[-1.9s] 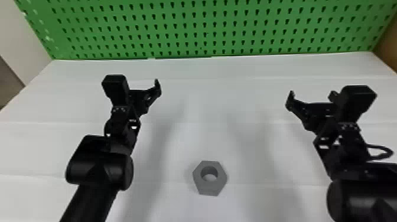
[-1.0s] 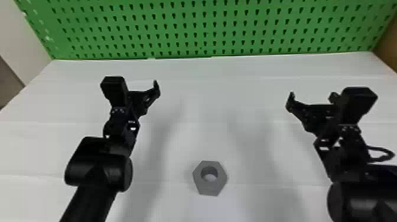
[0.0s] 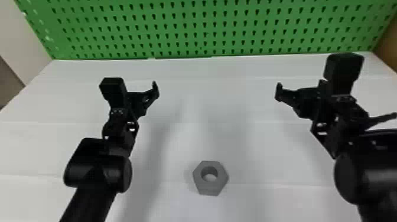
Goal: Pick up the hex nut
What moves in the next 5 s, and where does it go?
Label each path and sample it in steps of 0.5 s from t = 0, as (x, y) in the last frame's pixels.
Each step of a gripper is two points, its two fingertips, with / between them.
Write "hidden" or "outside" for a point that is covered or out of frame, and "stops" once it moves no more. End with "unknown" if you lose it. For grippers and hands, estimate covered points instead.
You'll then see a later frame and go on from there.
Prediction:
robot's left gripper: (125, 83)/(157, 83) (125, 83)/(156, 83) (125, 83)/(156, 83) (124, 82)/(156, 82) (124, 80)/(155, 80) (123, 79)/(154, 79) (121, 77)/(153, 78) (120, 74)/(152, 75) (119, 73)/(151, 74) stops
robot's right gripper: (279, 88)/(317, 85) (269, 90)/(306, 83) (262, 97)/(298, 90) (252, 107)/(287, 98) (235, 106)/(268, 95) (220, 118)/(250, 105) (209, 134)/(236, 119) (204, 150)/(229, 132) (205, 158)/(229, 140) (207, 166)/(231, 148) (211, 174)/(234, 156)

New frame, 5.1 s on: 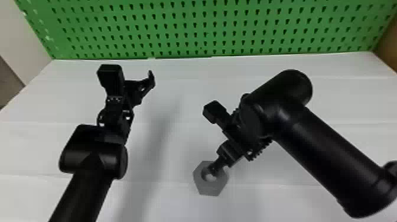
gray hex nut: (210, 178) (210, 178) (214, 177) (216, 174) (214, 172) (219, 150) (236, 124) (254, 102) (278, 91) (299, 90) (309, 91)
robot's left gripper: (121, 70)/(153, 72) (121, 70)/(153, 71) (120, 70)/(152, 71) (120, 70)/(152, 71) (120, 70)/(152, 72) (120, 72)/(152, 73) (122, 74)/(153, 75) (124, 77)/(155, 78) (127, 77)/(158, 78) stops
robot's right gripper: (211, 176)/(235, 157) (212, 179)/(235, 161) (216, 176)/(227, 168) (219, 175)/(224, 172) (218, 173)/(222, 171) (222, 151)/(226, 149) (242, 124)/(247, 123) (257, 103)/(262, 103) (286, 90)/(292, 90) (307, 89)/(313, 89) (316, 92)/(322, 92)

